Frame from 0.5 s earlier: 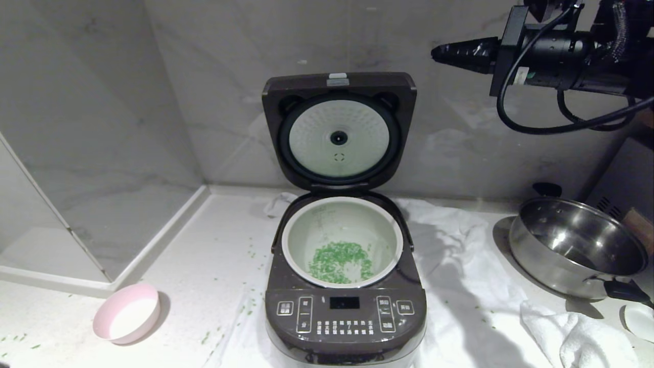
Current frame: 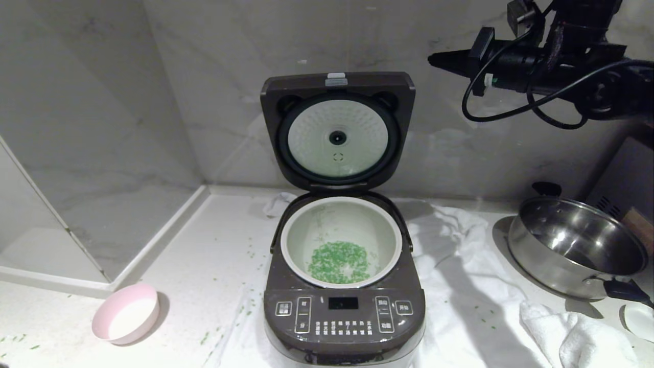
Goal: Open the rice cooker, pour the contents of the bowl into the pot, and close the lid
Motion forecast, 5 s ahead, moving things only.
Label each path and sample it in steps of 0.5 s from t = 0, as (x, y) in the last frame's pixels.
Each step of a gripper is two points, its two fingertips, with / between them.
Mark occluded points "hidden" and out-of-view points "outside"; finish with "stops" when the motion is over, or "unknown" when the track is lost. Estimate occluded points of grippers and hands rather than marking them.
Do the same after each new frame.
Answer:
rice cooker lid: (338, 131) (338, 134) (337, 138) (338, 146) (340, 184) (342, 219) (342, 232) stops
robot's left gripper: outside outside outside outside outside outside outside (78, 192)/(80, 192) (258, 232)/(260, 232) (282, 244)/(284, 244) (288, 261)/(290, 261)
robot's right gripper: (430, 59)/(430, 59) (409, 91)/(409, 91) (389, 111)/(389, 112) (390, 137)/(390, 138) (383, 165)/(383, 165) (378, 199)/(379, 199) (387, 221)/(388, 221) (395, 229)/(395, 229) (399, 231)/(399, 232) (400, 235)/(400, 235) (401, 244)/(401, 244)

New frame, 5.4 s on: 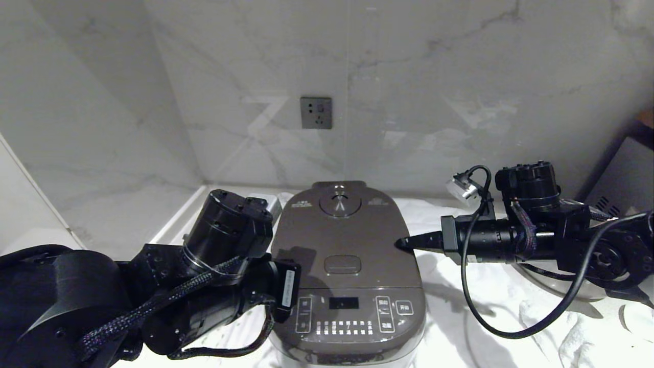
robot's left gripper: (291, 269)/(293, 270) (275, 222)/(277, 222) (242, 199)/(244, 199) (116, 202)/(118, 202) outside outside outside outside outside outside outside
robot's right gripper: (401, 248)/(401, 248) (405, 236)/(406, 236) (419, 217)/(419, 218) (478, 192)/(479, 192) (590, 189)/(591, 189) outside outside outside outside stops

